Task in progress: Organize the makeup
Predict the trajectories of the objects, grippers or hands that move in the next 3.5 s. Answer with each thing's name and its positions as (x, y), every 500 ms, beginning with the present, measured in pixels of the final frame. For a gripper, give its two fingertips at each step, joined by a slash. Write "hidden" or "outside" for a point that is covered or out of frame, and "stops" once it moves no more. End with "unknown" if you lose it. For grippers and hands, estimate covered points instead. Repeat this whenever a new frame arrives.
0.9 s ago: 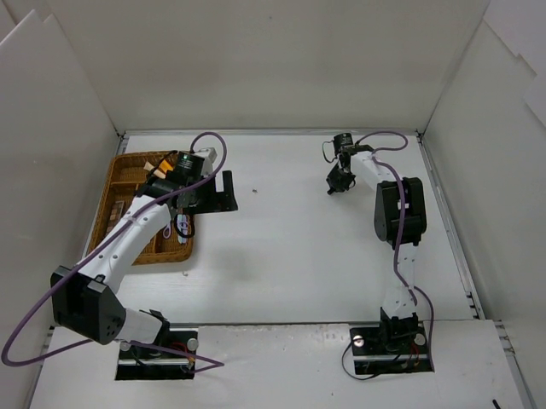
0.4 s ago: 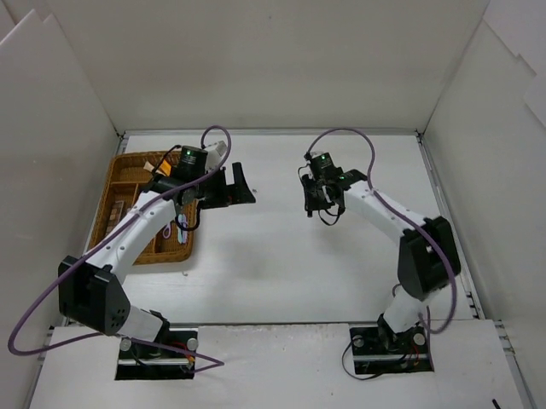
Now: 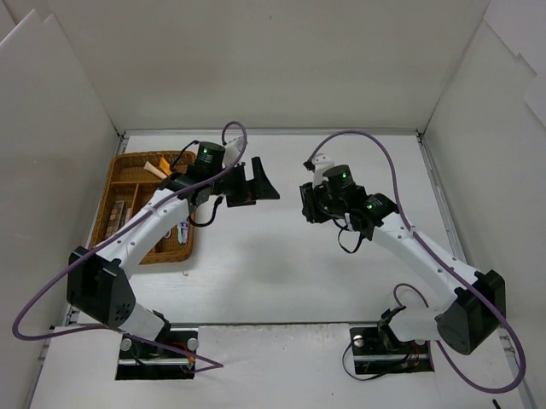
slim black makeup tube: (305, 205) (300, 202) (296, 200) (218, 174) (147, 154) (143, 172) (142, 179) (142, 179)
robot's left gripper: (258, 201)/(279, 197) (283, 204)/(300, 200) (298, 202)/(298, 202) (231, 168)/(231, 168) (141, 147)/(141, 147) (133, 168)/(140, 149) (120, 158)/(148, 142) (92, 217)/(129, 202)
robot's right gripper: (304, 212)/(307, 211) (297, 219)/(300, 217) (295, 220)/(298, 218) (291, 219)/(317, 205) (305, 213)/(334, 202) (314, 214)/(345, 205) (349, 210)/(384, 207) (375, 221)/(412, 222)

